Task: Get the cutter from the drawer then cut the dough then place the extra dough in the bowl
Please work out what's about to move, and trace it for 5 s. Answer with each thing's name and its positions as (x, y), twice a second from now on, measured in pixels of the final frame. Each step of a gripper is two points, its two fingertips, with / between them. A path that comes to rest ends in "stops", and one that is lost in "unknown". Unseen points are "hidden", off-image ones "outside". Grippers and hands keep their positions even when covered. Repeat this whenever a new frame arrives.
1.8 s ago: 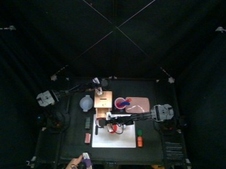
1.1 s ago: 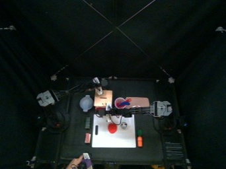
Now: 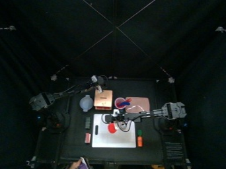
round metal cutter: (124, 125) (124, 125) (124, 125) (124, 125) (124, 125) hidden hidden hidden hidden hidden (112, 127)
left gripper: (105, 91)/(103, 89) (107, 100)/(106, 97) (107, 109)/(108, 105) (103, 114)/(104, 108) (102, 113)/(103, 110) (103, 113)/(103, 111) (102, 113)/(102, 111) (102, 113)/(102, 111) (102, 113)/(102, 111) (103, 115)/(102, 111) (105, 120)/(105, 116)
right gripper: (114, 117)/(114, 122) (119, 118)/(119, 125) (123, 120)/(123, 127) (123, 122)/(123, 126) (122, 123)/(122, 126) (116, 124)/(116, 127) (112, 125)/(113, 128) (112, 125)/(113, 128) (112, 123)/(112, 129) (113, 123)/(113, 130) (114, 122)/(115, 129)

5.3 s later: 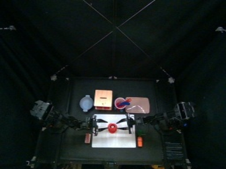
left gripper: (108, 128)/(108, 122) (109, 129)/(109, 123) (110, 130)/(110, 124) stops

